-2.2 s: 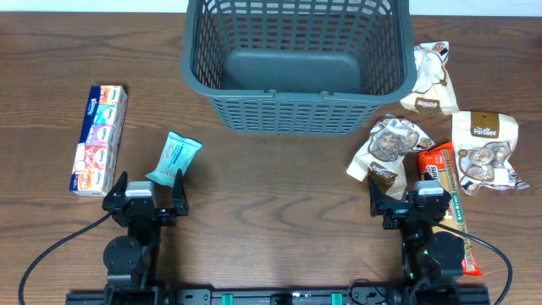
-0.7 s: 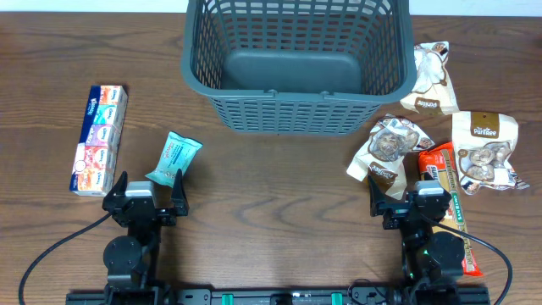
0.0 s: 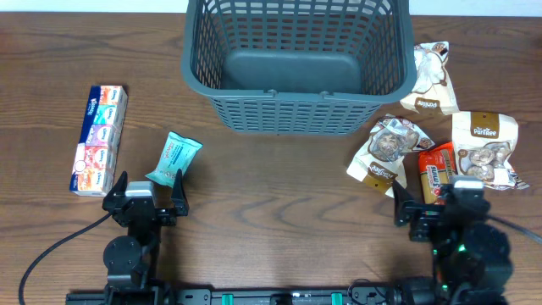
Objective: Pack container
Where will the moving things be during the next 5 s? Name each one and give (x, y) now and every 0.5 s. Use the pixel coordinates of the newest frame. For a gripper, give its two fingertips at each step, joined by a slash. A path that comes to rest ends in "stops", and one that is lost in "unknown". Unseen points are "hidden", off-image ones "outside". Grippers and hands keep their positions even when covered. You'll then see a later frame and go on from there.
robot's right gripper: (404, 183)/(456, 186) (418, 203)/(476, 205) (440, 220)/(503, 227) (466, 181)/(524, 199) (450, 172)/(500, 185) (443, 190)/(491, 204) (445, 186)/(493, 197) (430, 190)/(473, 192) (422, 197)/(463, 200) (423, 198)/(464, 202) (422, 198)/(458, 201)

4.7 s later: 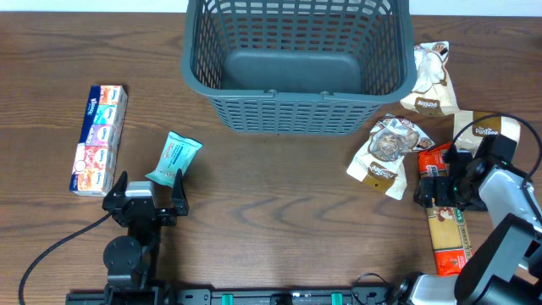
red and yellow spaghetti pack: (447, 210) (447, 207) (447, 204) (454, 193) (489, 144) (420, 89) (351, 35) (317, 44) (306, 63) (300, 77) (294, 90)
robot's right gripper: (423, 198)/(463, 201) (430, 196)/(448, 198) (443, 192)/(444, 192) (449, 185)/(450, 185) (490, 126)/(492, 126) (486, 11)/(487, 11) outside (307, 30)/(307, 29) (295, 68)/(295, 67) (288, 73)/(298, 55) outside

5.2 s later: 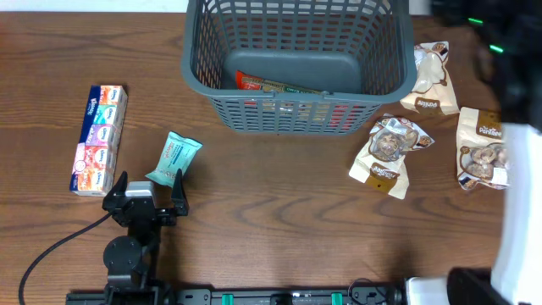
beige dried mushroom pouch: (388, 155) (388, 155) (388, 155) (388, 155) (388, 155) (388, 155) (387, 156) (387, 159) (388, 158) (407, 134) (459, 94)
robot's right gripper: outside (474, 69)/(513, 104) (417, 108)/(446, 138) (402, 126)/(428, 154) (386, 123)/(413, 150) (380, 129)/(409, 156) (384, 138)/(413, 164) (384, 153)/(404, 171) (394, 154)/(395, 155) (422, 108)/(423, 108) (477, 94)/(478, 95)

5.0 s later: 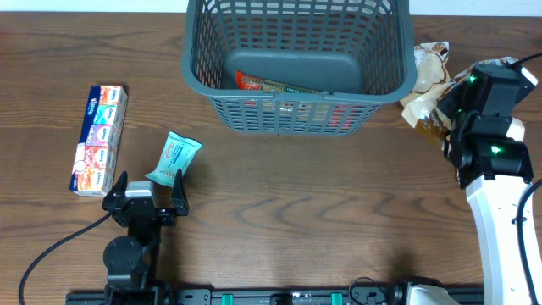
beige dried mushroom pouch: (457, 97) (445, 62) (395, 36) (349, 27) (321, 38) (299, 55) (284, 67) stops
robot's right gripper: (475, 95)/(476, 96) (494, 33)/(496, 34) (401, 11)/(403, 10) (346, 0)/outside (303, 44)/(303, 43) (294, 74)/(304, 56) (290, 71)/(305, 45) outside outside (539, 126)/outside (506, 125)/outside

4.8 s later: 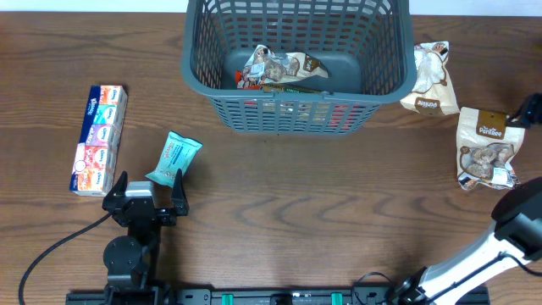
beige dried mushroom pouch: (489, 148) (489, 148) (489, 148) (489, 148) (487, 149) (484, 149) (478, 147) (475, 148) (475, 147) (472, 151) (470, 150)
robot's right gripper: (518, 124)/outside (498, 124)/(540, 138) (487, 141)/(530, 153) (474, 151)/(516, 162) (467, 150)/(506, 161) (461, 158)/(497, 168) (468, 158)/(482, 162) (473, 156)/(476, 158) (479, 153)/(480, 153) (477, 156)/(477, 156) (471, 156)/(496, 166)

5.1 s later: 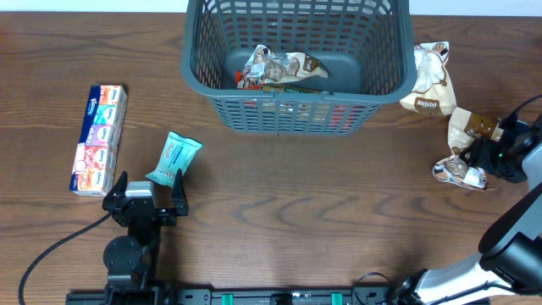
beige dried mushroom pouch: (469, 150) (473, 150) (485, 139) (501, 109) (480, 62) (375, 36) (303, 39) (295, 63) (288, 76) (284, 80) (284, 80)
robot's right gripper: (470, 157)/(496, 167) (466, 161)/(484, 168) (475, 162)/(477, 163) (512, 129)/(515, 130) (505, 35)/(507, 35) (384, 12)/(385, 11) (312, 23)/(312, 22) (298, 66)/(298, 65) (294, 89)/(301, 65) (289, 70)/(304, 47) outside

